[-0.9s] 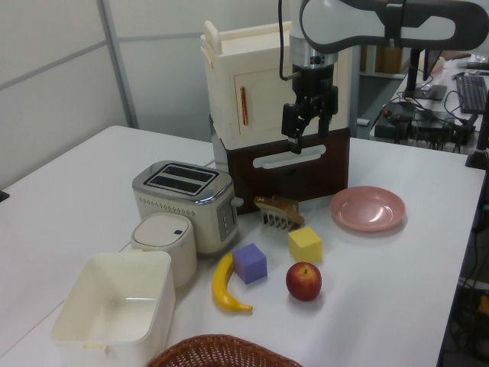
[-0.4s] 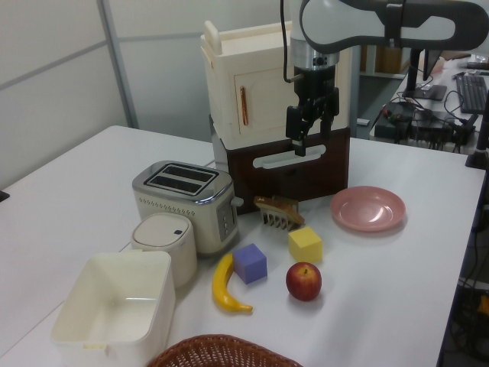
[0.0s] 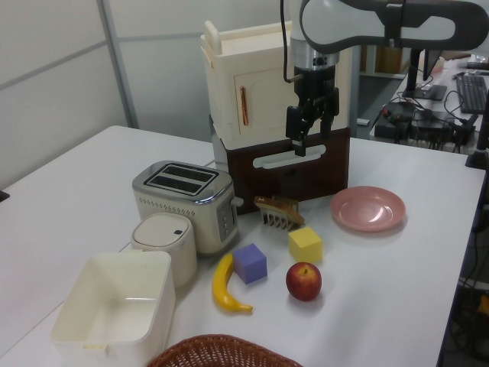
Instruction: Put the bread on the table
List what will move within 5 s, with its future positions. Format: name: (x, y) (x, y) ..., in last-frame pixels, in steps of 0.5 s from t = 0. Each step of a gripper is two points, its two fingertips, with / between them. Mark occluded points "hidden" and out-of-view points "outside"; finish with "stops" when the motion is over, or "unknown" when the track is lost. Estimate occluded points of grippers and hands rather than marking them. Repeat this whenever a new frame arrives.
gripper: (326, 139)/(302, 155) (326, 140)/(303, 156) (326, 141)/(303, 157) (326, 141)/(303, 157) (287, 180)/(263, 201) (259, 274)/(236, 307) (252, 327)/outside (246, 345)/outside (246, 356)/outside (250, 364)/outside outside

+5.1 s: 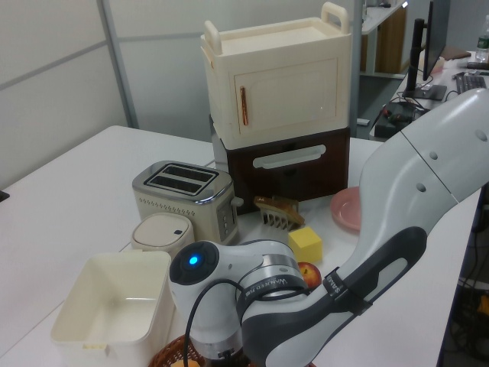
long striped bread: hidden hidden (225, 355) (236, 270) (244, 251) (240, 258) (232, 285) (218, 311) (214, 317) stops
yellow banana: hidden hidden (223, 287) (223, 287) (223, 287) (223, 287) (223, 285) (223, 277) stops
gripper: outside outside (222, 361)/(219, 365) (229, 261)/(226, 264) (243, 238)/(240, 241) (237, 248)/(234, 251) (240, 250)/(229, 264) (246, 241)/(221, 273) (265, 201)/(236, 228) (319, 113)/(291, 126) (322, 118)/(295, 131)

